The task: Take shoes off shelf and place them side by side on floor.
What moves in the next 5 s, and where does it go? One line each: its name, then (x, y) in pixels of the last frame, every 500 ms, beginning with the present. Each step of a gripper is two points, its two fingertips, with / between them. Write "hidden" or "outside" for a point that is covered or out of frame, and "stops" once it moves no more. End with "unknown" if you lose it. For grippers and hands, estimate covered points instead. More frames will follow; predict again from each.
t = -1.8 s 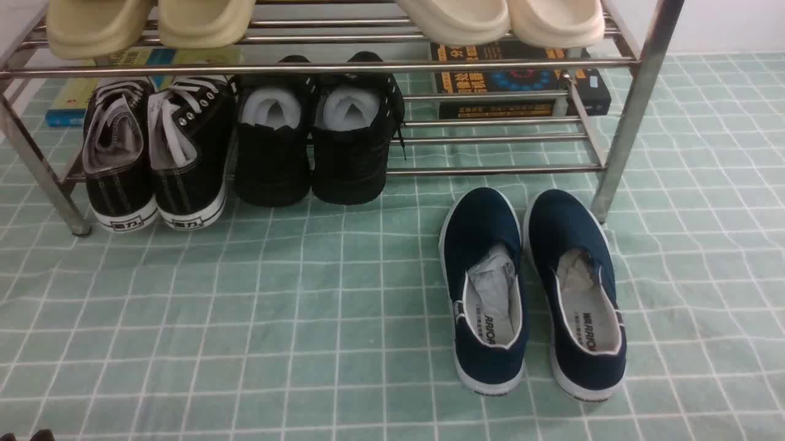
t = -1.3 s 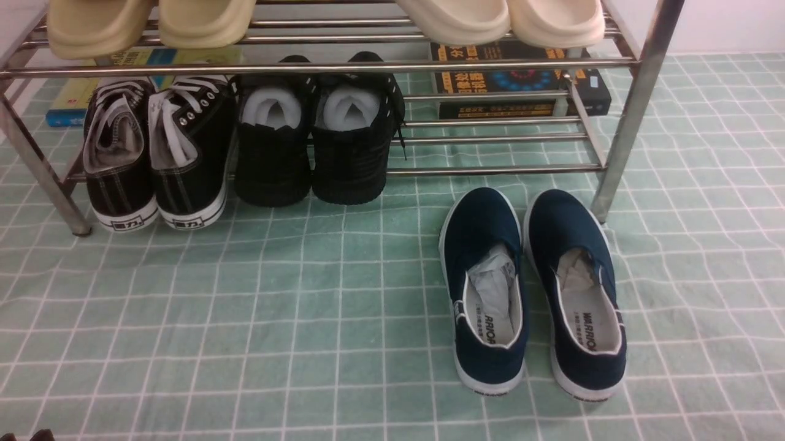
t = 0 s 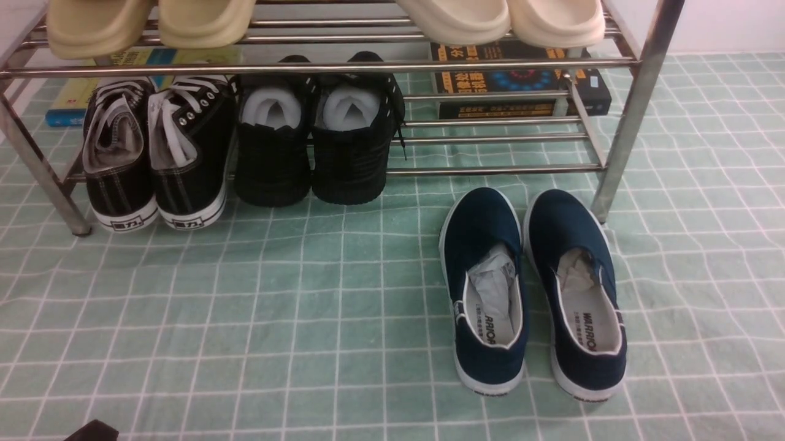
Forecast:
black canvas sneaker with white laces: (120, 152) (120, 152) (120, 152) (120, 152) (119, 152) (118, 153) (101, 161) (59, 196) (50, 257) (84, 308) (96, 323)
robot's left gripper: outside/(100, 437) (28, 375)/(28, 375) outside outside (41, 161)/(72, 146) (61, 174)/(94, 157) (80, 174)/(82, 173) outside outside (34, 320)/(37, 319) (25, 341)/(57, 329)

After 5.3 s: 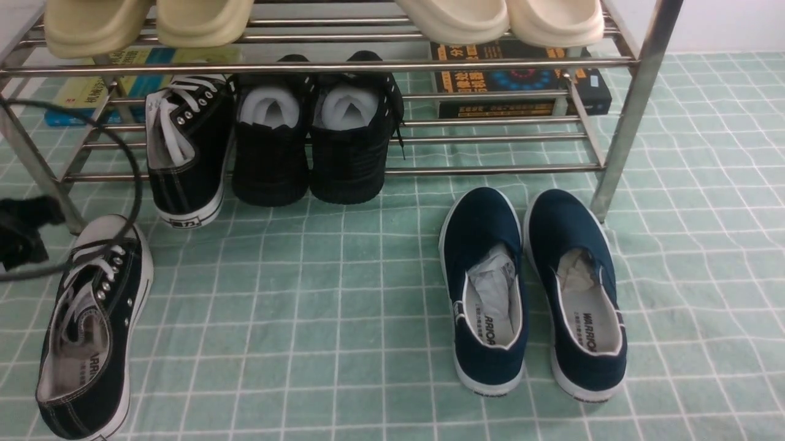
black canvas sneaker with white laces: (191, 147) (191, 147) (191, 148) (176, 169) (158, 238) (166, 287) (170, 267) (164, 264) (165, 268) (172, 279) (185, 300)
robot's left gripper: outside/(38, 251) (87, 164)/(127, 149) (134, 170)/(169, 162) (147, 193)/(148, 193) (91, 246)/(94, 245) (138, 309)/(141, 308) (117, 297)/(119, 296) (122, 297)/(125, 295) (133, 311)/(136, 310) (139, 321)/(142, 320) (144, 314)/(148, 313)

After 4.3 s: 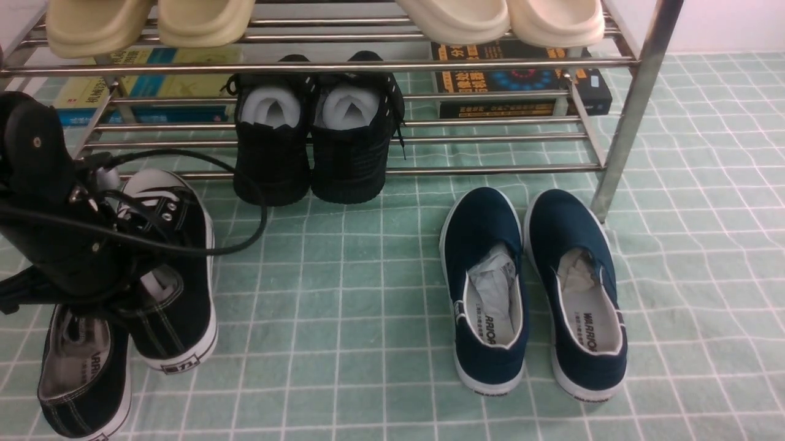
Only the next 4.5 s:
black canvas sneaker with white laces: (167, 271) (180, 291) (192, 312) (200, 325) stops
robot's left gripper: (133, 313)/(136, 312) (144, 317)/(147, 317) (134, 325)/(151, 320) outside/(28, 291) (59, 416)/(59, 416) outside outside outside stops

